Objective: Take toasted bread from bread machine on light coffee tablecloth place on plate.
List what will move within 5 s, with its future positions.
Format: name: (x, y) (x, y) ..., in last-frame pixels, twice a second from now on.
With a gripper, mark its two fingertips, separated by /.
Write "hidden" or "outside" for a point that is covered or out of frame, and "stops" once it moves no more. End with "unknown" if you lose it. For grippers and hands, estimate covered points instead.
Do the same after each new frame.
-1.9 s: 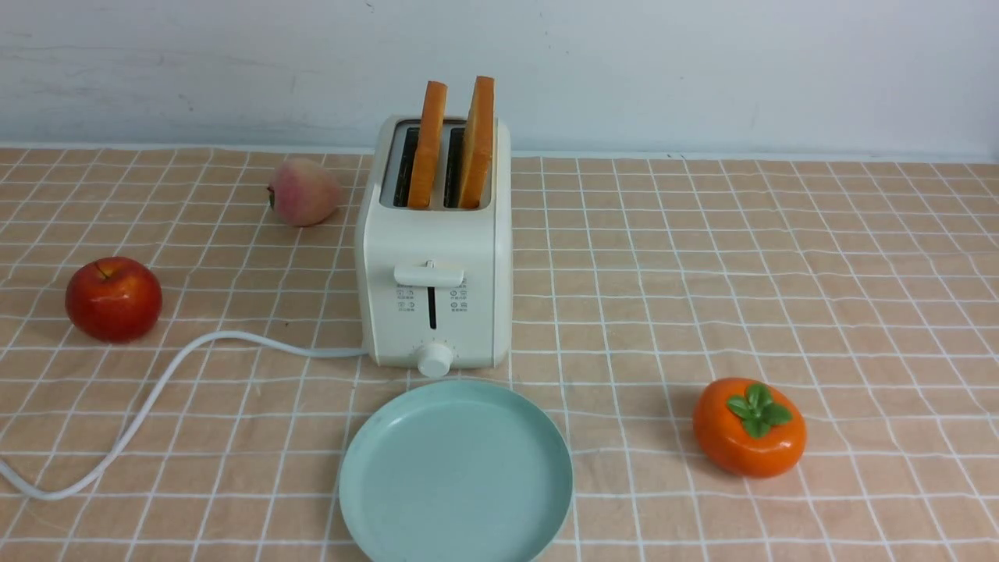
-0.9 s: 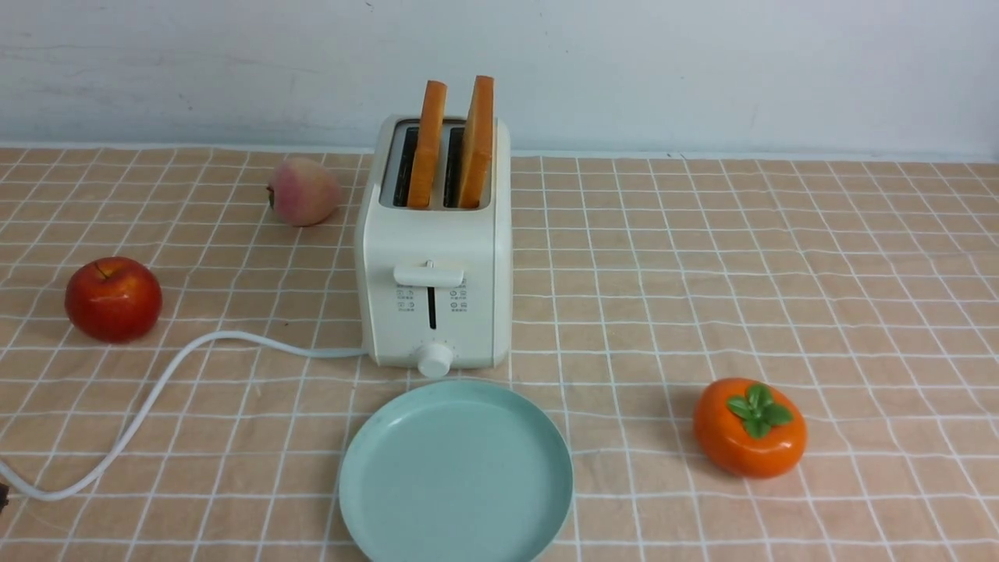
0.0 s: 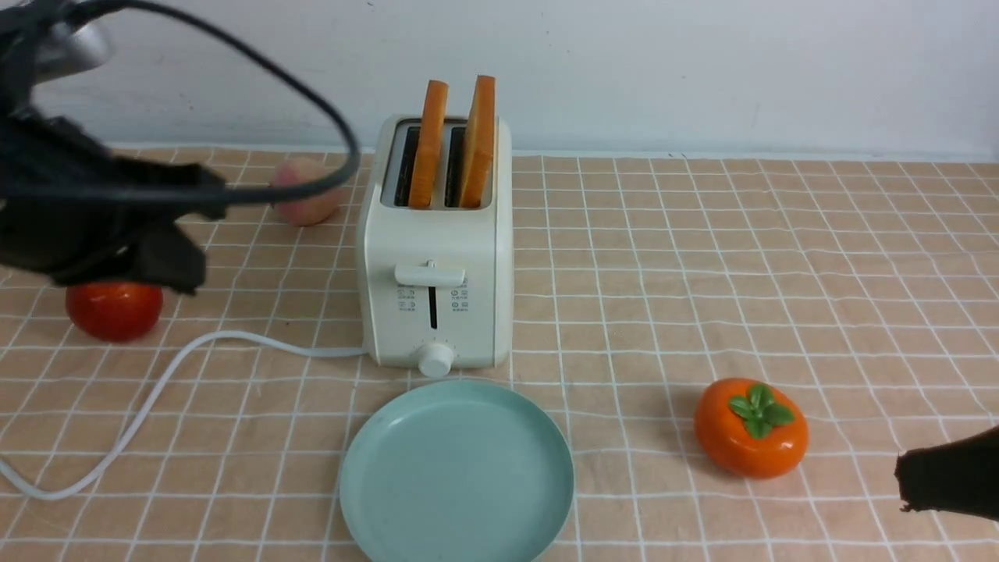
toasted bread slice: (426, 150) (426, 150) (424, 151) (398, 88) (433, 228) (473, 415) (467, 443) (450, 481) stops
robot's left gripper: (195, 272)/(195, 272) (379, 107)/(381, 107) (405, 150)/(464, 150) (406, 91)/(420, 91) (376, 199)/(393, 197) (444, 415)/(457, 411) (427, 445)/(458, 441) (247, 438)/(286, 445) (108, 371)/(108, 371) outside outside
robot's right gripper: (902, 475)/(903, 476) (903, 482)/(905, 482) (902, 466)/(906, 466) (902, 467)/(907, 468) (901, 470)/(907, 471) (901, 470)/(907, 471) (900, 470)/(908, 471) (905, 475)/(918, 475) (864, 300)/(877, 303) (555, 152)/(587, 154) (456, 146)/(512, 151)

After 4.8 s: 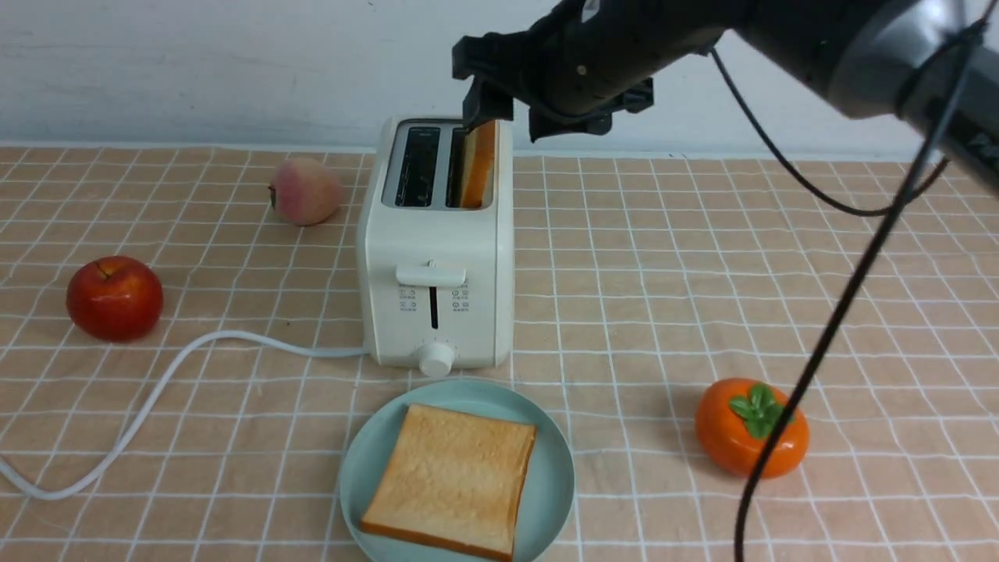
toasted bread slice: (476, 147) (482, 112) (520, 186) (462, 425) (426, 472) (440, 470) (443, 474) stops
robot's left gripper: outside outside outside outside outside outside outside outside outside (5, 496)/(6, 496) outside
robot's right gripper: (470, 120)/(529, 128) (489, 99)/(503, 99) outside (470, 417)/(482, 414) (447, 432)/(458, 431) (514, 409)/(569, 387) (815, 110)/(826, 107) outside outside outside outside

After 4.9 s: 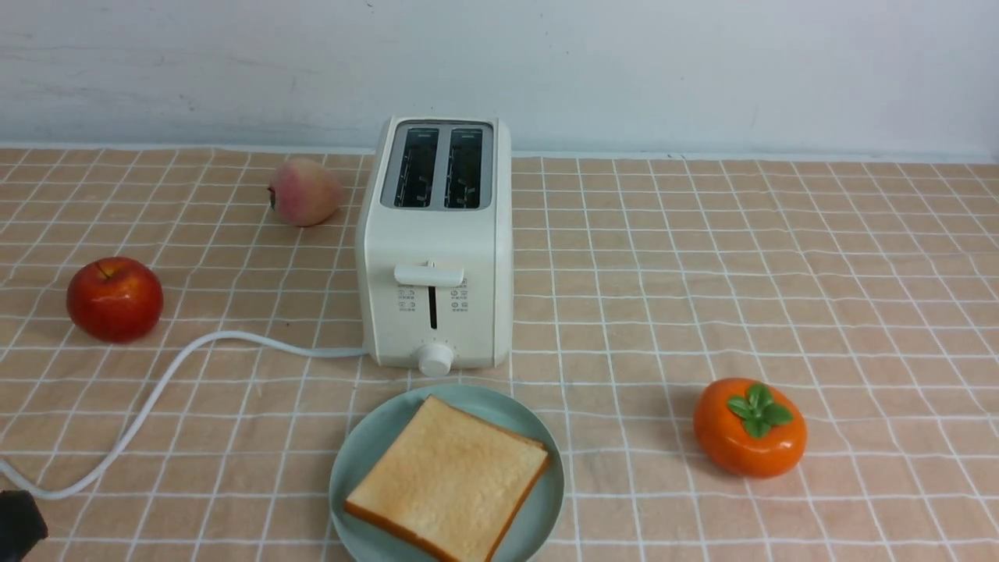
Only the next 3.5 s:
robot's left gripper: (8, 517)/(9, 517) outside outside stops

